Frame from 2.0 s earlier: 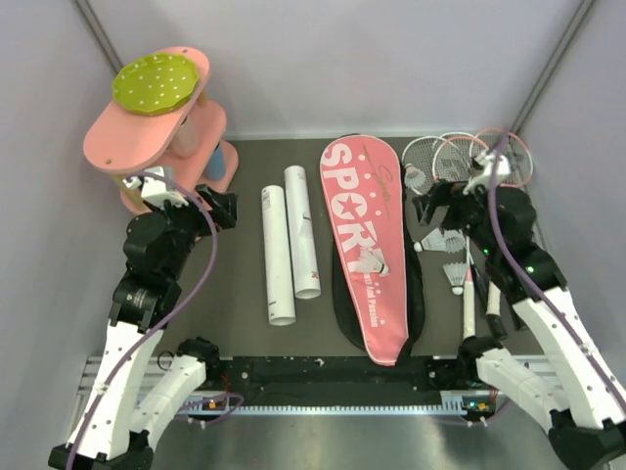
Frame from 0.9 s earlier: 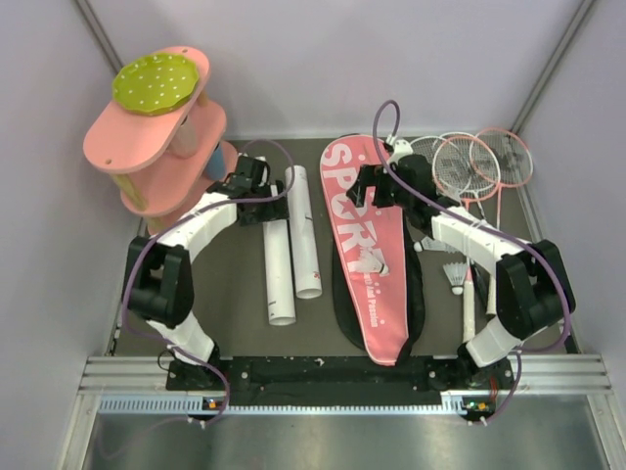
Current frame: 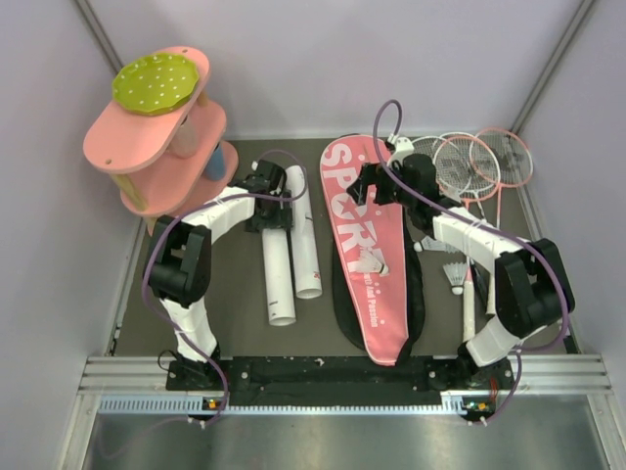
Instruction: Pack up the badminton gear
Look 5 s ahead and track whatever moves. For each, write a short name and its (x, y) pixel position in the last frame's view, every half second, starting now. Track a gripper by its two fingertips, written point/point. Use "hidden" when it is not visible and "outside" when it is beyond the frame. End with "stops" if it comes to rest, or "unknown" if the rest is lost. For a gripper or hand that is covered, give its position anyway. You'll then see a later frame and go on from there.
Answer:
white shuttlecock tube: (278, 256) (267, 255) stops
clear round tube lid: hidden (267, 175) (283, 179) (310, 194) (308, 195) (311, 197) stops
robot's left gripper: (259, 231)/(286, 229) (257, 228)/(278, 227) (261, 228)/(280, 237) (275, 232)/(291, 249) (272, 232)/(288, 250) (274, 234)/(290, 252) (273, 234)/(289, 251) (274, 232)/(290, 250) (282, 226)/(297, 246) (272, 231)/(288, 249) (274, 232)/(290, 250)
robot's right gripper: (349, 189)/(375, 184) (345, 197)/(370, 192) (333, 200)/(348, 192) (322, 203)/(329, 194) (312, 209)/(319, 201) (309, 204)/(313, 200) (307, 202)/(307, 202) (313, 201)/(313, 201) (329, 194)/(329, 194) (338, 188)/(339, 188) (313, 199)/(317, 194)

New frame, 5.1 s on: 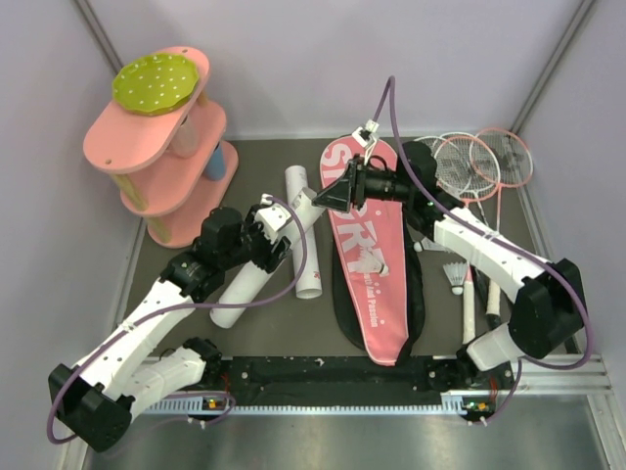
white shuttlecock tube: (267, 258) (270, 258) (272, 258) (270, 258) (269, 258) (269, 258) (270, 256) (263, 250) (254, 243) (246, 236) (248, 239)
clear round tube lid: (314, 197) (321, 198) (327, 199) (320, 199) (318, 199) (317, 198) (314, 195) hidden hidden hidden (317, 320)
robot's left gripper: (274, 232)/(290, 250) (274, 232)/(290, 250) (281, 230)/(296, 249) (276, 233)/(292, 251) (277, 234)/(292, 252) (277, 234)/(292, 252) (276, 233)/(291, 251) (278, 231)/(294, 249) (241, 217)/(264, 229) stops
robot's right gripper: (312, 201)/(316, 197) (308, 201)/(309, 201) (326, 197)/(326, 197) (345, 179)/(345, 179) (328, 190)/(331, 187) (314, 200)/(318, 197) (309, 200)/(309, 200) (334, 163)/(334, 163) (328, 239)/(328, 239) (324, 318)/(324, 318) (326, 283)/(349, 273)

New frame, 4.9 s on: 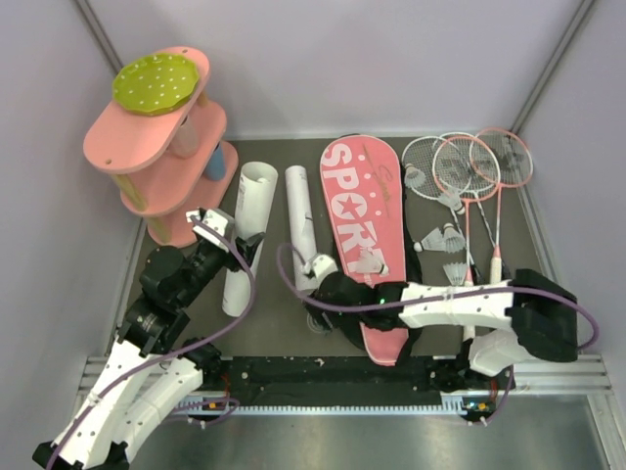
white shuttlecock tube: (247, 239) (249, 240) (250, 241) (267, 253) (280, 267) (282, 269) (282, 268) (280, 266) (276, 261) stops
white shuttlecock: (370, 263) hidden (370, 265) (368, 246) (363, 211) (337, 219) (323, 226) hidden hidden hidden hidden
robot's left gripper: (240, 217)/(262, 231) (242, 218)/(264, 233) (244, 219)/(266, 234) (259, 224)/(278, 241) (284, 246)/(295, 269) (288, 249)/(297, 273) (287, 248)/(296, 273) (284, 246)/(295, 270) (278, 240)/(291, 261) stops
robot's right gripper: (315, 317)/(333, 301) (358, 266)/(385, 263) (372, 255)/(387, 254) (383, 260)/(383, 260) (371, 195)/(371, 195) (334, 210)/(334, 210) (323, 229)/(334, 225) (315, 230)/(338, 220) (373, 201)/(402, 200) (427, 227)/(452, 237) (429, 222)/(444, 229)

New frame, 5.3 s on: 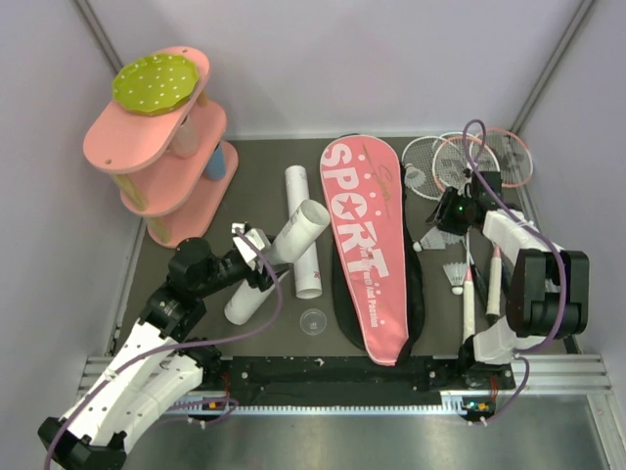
white shuttlecock tube: (277, 261) (278, 263) (274, 264) (272, 268) (273, 268) (275, 267) (275, 268) (275, 271) (272, 269) (262, 261) (252, 252)
white shuttlecock: (430, 242) (425, 244) (389, 212) (349, 198) (334, 208) (327, 213) hidden hidden hidden hidden hidden
robot's left gripper: (278, 241)/(292, 262) (280, 241)/(293, 263) (279, 241)/(293, 260) (281, 243)/(294, 262) (282, 244)/(295, 263) (283, 244)/(296, 264) (284, 246)/(296, 267) (286, 249)/(298, 270) (284, 246)/(297, 267) (246, 226)/(267, 240) (248, 226)/(269, 240)
robot's right gripper: (427, 223)/(437, 227) (426, 231)/(426, 231) (382, 171)/(382, 171) (345, 188)/(345, 188) (327, 208)/(327, 208) (316, 218)/(318, 218) (311, 225)/(320, 224) (307, 236)/(316, 229) (323, 235)/(340, 219) (355, 260)/(381, 255) (447, 243)/(476, 264)

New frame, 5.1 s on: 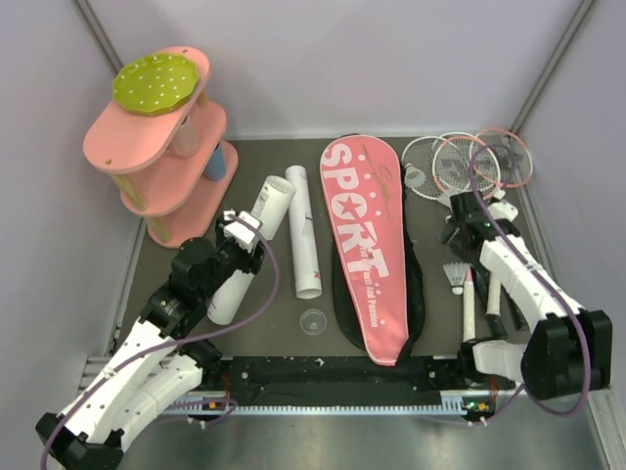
white shuttlecock tube: (251, 251) (254, 252) (258, 255) (269, 261) (275, 268) (274, 271) (273, 275) (279, 273) (279, 276) (275, 270) (257, 262)
white shuttlecock: (456, 277) (454, 277) (424, 252) (375, 212) (346, 200) (340, 210) (334, 220) (335, 219) hidden hidden hidden
robot's left gripper: (248, 226)/(269, 240) (251, 227)/(272, 242) (254, 228)/(274, 243) (276, 240)/(292, 259) (285, 246)/(298, 267) (285, 248)/(297, 270) (284, 252)/(296, 273) (287, 250)/(298, 272) (289, 256)/(300, 279) (282, 246)/(295, 267) (247, 230)/(268, 243)
robot's right gripper: (449, 243)/(478, 264) (456, 257)/(472, 271) (451, 262)/(451, 262) (375, 186)/(375, 186) (353, 180)/(353, 180) (332, 215)/(334, 216) (322, 229)/(330, 224) (331, 232)/(342, 224) (311, 250)/(322, 244) (350, 221)/(366, 213) (323, 326)/(338, 305)

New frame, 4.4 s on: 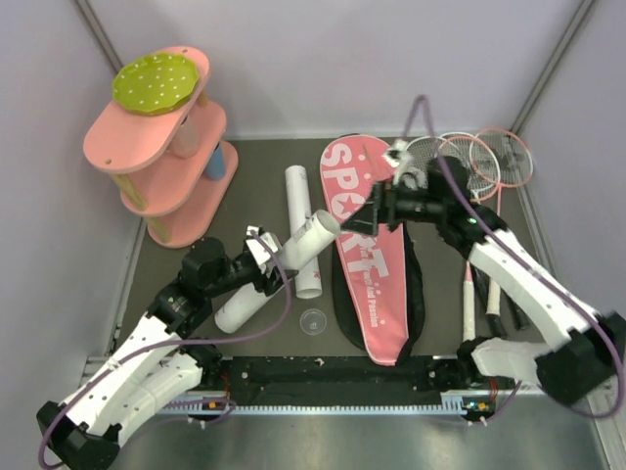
white shuttlecock tube: (277, 271) (258, 263) (240, 254) (231, 252) (247, 263) (269, 277) (275, 278) (277, 278) (275, 283) (272, 287) (270, 289)
clear round tube lid: (313, 321) hidden hidden hidden hidden (330, 233) (331, 233) (334, 235) (331, 242) (328, 246) (328, 248)
robot's left gripper: (284, 248)/(297, 270) (248, 230)/(269, 244) (237, 221)/(260, 233) (220, 226)/(245, 235) (249, 233)/(269, 247) (282, 254)/(295, 275) (284, 257)/(296, 279) (287, 259)/(298, 283) (285, 262)/(295, 286) (279, 267)/(290, 291) (278, 269)/(288, 293)
robot's right gripper: (340, 227)/(355, 219) (325, 316)/(342, 296) (307, 335)/(313, 321) (304, 330)/(304, 330) (323, 286)/(323, 286) (329, 238)/(329, 238) (330, 242)/(330, 242) (330, 244)/(330, 244) (325, 249)/(325, 249) (318, 255)/(318, 255) (314, 256)/(313, 256)

